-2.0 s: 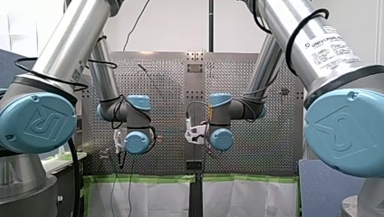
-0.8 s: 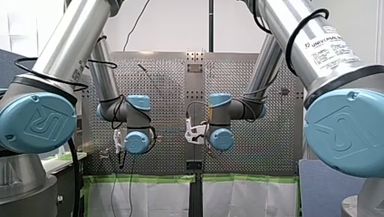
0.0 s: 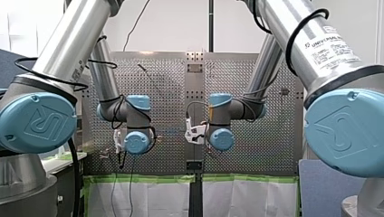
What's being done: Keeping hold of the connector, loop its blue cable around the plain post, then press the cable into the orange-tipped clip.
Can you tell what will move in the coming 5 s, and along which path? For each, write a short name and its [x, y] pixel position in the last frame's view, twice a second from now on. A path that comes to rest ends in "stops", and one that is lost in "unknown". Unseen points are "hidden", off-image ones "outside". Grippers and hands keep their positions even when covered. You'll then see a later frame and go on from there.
robot's left gripper: [151, 132] [151, 132] [151, 132] [151, 132] [151, 132] [151, 132] [149, 146] [149, 148] [149, 148] [147, 147] [144, 136]
robot's right gripper: [206, 128] [206, 128] [206, 128] [206, 128] [206, 128] [206, 128] [206, 128] [206, 128] [207, 147] [211, 149] [214, 132]

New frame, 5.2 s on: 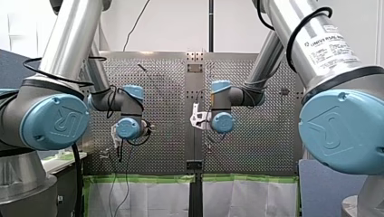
blue cable with connector: [133, 156] [136, 141] [134, 127] [131, 121] [129, 117] [127, 113] [122, 112] [119, 112] [121, 115] [125, 120] [129, 125]
robot's left gripper: [148, 128] [149, 106] [144, 85] [135, 67] [133, 59] [132, 52] [126, 56] [125, 54] [128, 63] [132, 71] [132, 73]
robot's right gripper: [211, 120] [207, 92] [204, 84] [198, 82] [194, 74] [192, 64] [191, 60] [189, 60] [189, 62] [188, 68] [187, 78]

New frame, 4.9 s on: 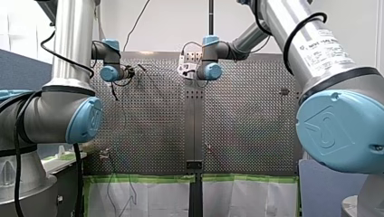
blue cable with connector: [128, 124] [132, 130] [135, 136] [138, 140] [138, 140] [139, 138] [145, 137] [152, 130] [155, 127] [156, 126] [157, 122]
robot's left gripper: [132, 72] [134, 81] [131, 85] [131, 85] [132, 86] [133, 93] stops
robot's right gripper: [187, 74] [185, 98] [186, 111] [190, 127] [193, 141] [198, 146] [204, 165] [216, 186] [228, 187] [233, 172] [237, 162]

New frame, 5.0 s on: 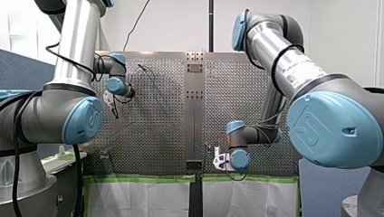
robot's left gripper: [132, 93] [131, 93] [131, 93] [131, 95] [125, 97] [120, 95] [122, 93] [124, 92] [129, 92] [128, 91] [126, 88]
robot's right gripper: [237, 162] [239, 149] [234, 157] [228, 157] [224, 157] stops

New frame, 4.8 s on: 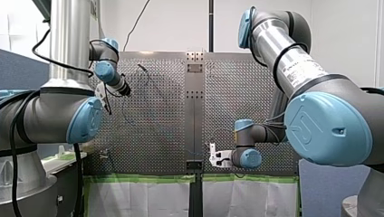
robot's left gripper: [127, 92] [128, 86] [124, 73] [118, 52] [130, 49] [141, 56] [136, 63] [133, 63] stops

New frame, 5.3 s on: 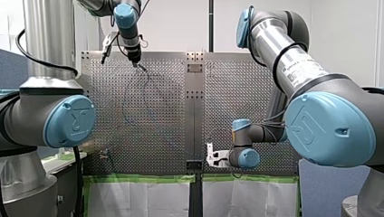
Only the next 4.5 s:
robot's left gripper: [137, 61] [150, 67] [153, 80] [149, 80] [145, 84] [148, 90] [146, 97] [143, 99] [145, 104] [148, 111]

